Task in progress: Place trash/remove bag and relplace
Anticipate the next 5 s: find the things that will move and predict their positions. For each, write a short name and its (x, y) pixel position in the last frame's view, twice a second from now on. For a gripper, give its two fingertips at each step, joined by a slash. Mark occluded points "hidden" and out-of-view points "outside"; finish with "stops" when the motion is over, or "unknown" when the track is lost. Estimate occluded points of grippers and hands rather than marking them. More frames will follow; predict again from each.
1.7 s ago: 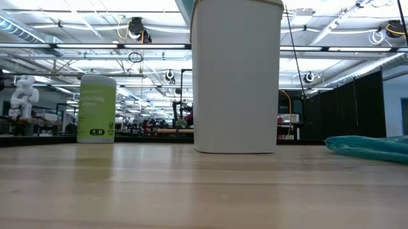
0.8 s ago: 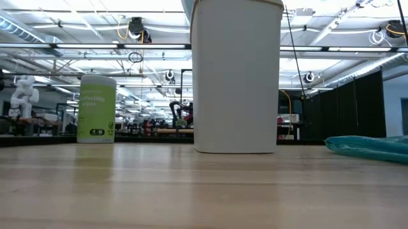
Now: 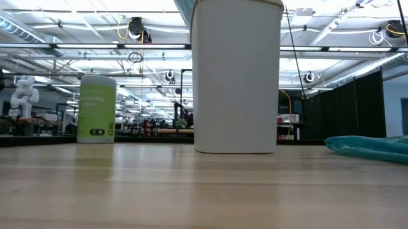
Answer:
filled translucent teal trash bag: (217, 25) (216, 23) (215, 20) (217, 15) (220, 10) hidden (220, 5) (216, 5) (213, 5) (213, 4) (215, 1)
robot's right gripper: outside outside (173, 7)/(173, 7) (176, 9)/(176, 9) outside outside outside outside outside outside outside

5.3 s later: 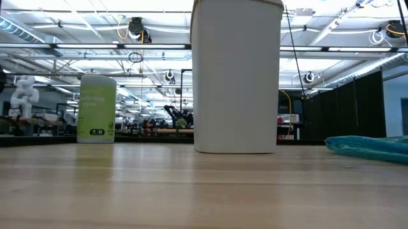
filled translucent teal trash bag: hidden (175, 1) (162, 1) (144, 4) (126, 21) (110, 61) (106, 84) (93, 99) (79, 113) (79, 117) (90, 117)
robot's left gripper: outside outside outside outside outside (124, 12)/(124, 12) (125, 53)/(125, 53) (110, 73)/(110, 73) (89, 101)/(89, 101) (94, 108)/(94, 108) (103, 110)/(104, 110)

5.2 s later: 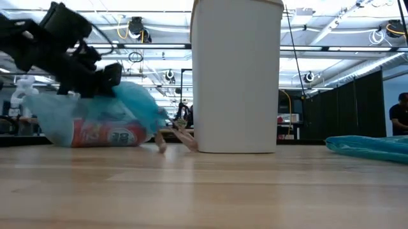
filled translucent teal trash bag: (96, 117) (103, 112) (110, 108) (117, 103) (115, 106) (119, 100) (120, 100) (116, 108) (117, 107) (115, 104) (113, 103)
robot's left gripper: (115, 97)/(118, 96) (125, 64)/(132, 62) (128, 60)/(134, 58) (139, 66)/(142, 60) (128, 88)/(128, 87) (132, 70)/(129, 57) (135, 61)/(134, 54) (112, 78)/(113, 73) (104, 86)/(99, 75) (101, 33)/(80, 6) (106, 24)/outside

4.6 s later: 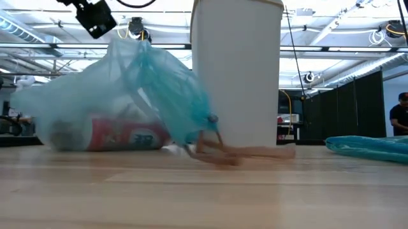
filled translucent teal trash bag: (115, 103) (113, 103) (112, 104) (112, 105) (112, 105) (113, 105) (104, 106) (103, 106) (96, 114) (90, 109) (84, 103)
white plastic trash bin: (236, 73) (236, 73) (235, 73) (254, 86) (261, 95) (264, 97) (253, 95) (248, 99) (241, 99) stops
robot's left gripper: (104, 23)/outside (109, 17)/outside (109, 44)/(97, 28) (116, 47)/(116, 47) (125, 28)/(125, 28) (124, 24)/(124, 24) outside (144, 28)/(144, 28) (158, 103)/(158, 103) (119, 102)/(119, 102) (119, 76)/(119, 76)
robot's right gripper: outside outside outside (228, 32)/(228, 32) (234, 7)/(234, 7) (216, 49)/(216, 49) (166, 95)/(166, 95) (174, 34)/(174, 34) (224, 4)/(224, 4) (239, 12)/(239, 12) (252, 5)/(253, 5)

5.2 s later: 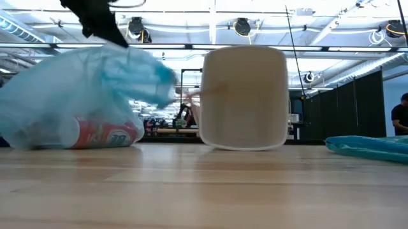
filled translucent teal trash bag: (82, 101) (81, 106) (80, 110) (75, 112) (69, 112) (71, 112) stops
white plastic trash bin: (244, 98) (242, 98) (237, 98) (244, 98) (237, 97) (240, 95) (243, 92) (244, 86) (236, 65) (220, 69) (209, 69)
robot's left gripper: (128, 49)/(128, 49) (100, 61)/(101, 61) (145, 67)/(145, 67) (145, 118)/(145, 118) (131, 99)/(131, 99) (135, 56)/(136, 56) (144, 25)/(145, 21) (146, 25)/(147, 21) stops
robot's right gripper: (255, 2)/(256, 2) (254, 7)/(259, 5) (255, 8)/(259, 5) (257, 9)/(261, 6) (262, 13)/(266, 11) (256, 28)/(259, 22) (245, 65)/(247, 55) (241, 47)/(241, 47) (242, 4)/(242, 4) (249, 44)/(249, 44) (243, 49)/(243, 49)

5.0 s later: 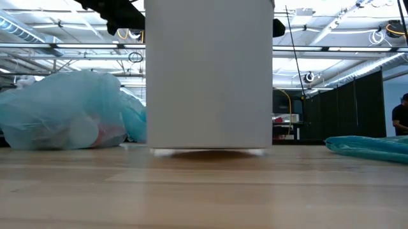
robot's left gripper: (147, 27)/(148, 23) (150, 32)/(151, 28) (151, 31)/(151, 27) (151, 15)/(150, 10) (149, 10)/(148, 5) stops
robot's right gripper: (243, 49)/(243, 49) (238, 46)/(245, 51) outside/(254, 8) outside (370, 2)/(370, 2) (394, 102)/(400, 101) (398, 160)/outside outside (404, 157)/outside (379, 154)/(396, 148) (384, 161)/(393, 158)

